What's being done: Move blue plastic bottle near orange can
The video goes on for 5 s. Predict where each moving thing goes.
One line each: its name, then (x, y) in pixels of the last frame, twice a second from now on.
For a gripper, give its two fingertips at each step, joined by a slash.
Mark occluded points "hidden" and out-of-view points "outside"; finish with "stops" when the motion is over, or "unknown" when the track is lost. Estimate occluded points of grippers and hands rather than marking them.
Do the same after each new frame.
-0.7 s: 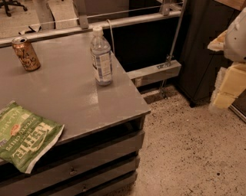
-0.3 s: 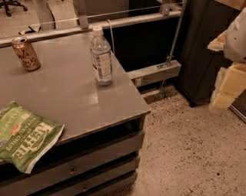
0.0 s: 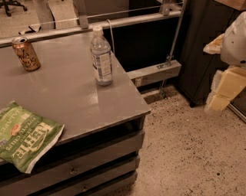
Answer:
clear plastic bottle with blue label: (101, 57) (101, 57) (101, 57) (101, 57) (101, 57) (101, 57) (99, 55) (96, 51) (95, 44) (91, 36) (79, 28)
robot gripper with yellow fingers: (209, 111)/(204, 50) (167, 114)/(167, 59) (141, 105)/(144, 54) (123, 90)/(130, 42) (104, 75)/(115, 30) (96, 71)/(108, 36) (90, 64)/(101, 39) (86, 57)/(94, 41) (84, 50)/(91, 36) (80, 42)/(86, 28) (68, 34)/(75, 21)

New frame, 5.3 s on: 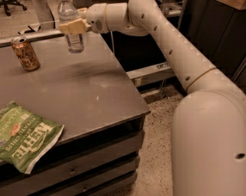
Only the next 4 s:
clear plastic bottle with blue label: (71, 23) (60, 24) (51, 28) (46, 34) (45, 40) stops
robot gripper with yellow fingers: (60, 28)/(67, 16) (49, 28)/(55, 16) (40, 32)/(47, 21) (35, 38)/(42, 27) (34, 43)/(41, 32) (36, 45)/(42, 33) (40, 46)/(48, 32) (46, 48)/(58, 29) (52, 50)/(67, 26)

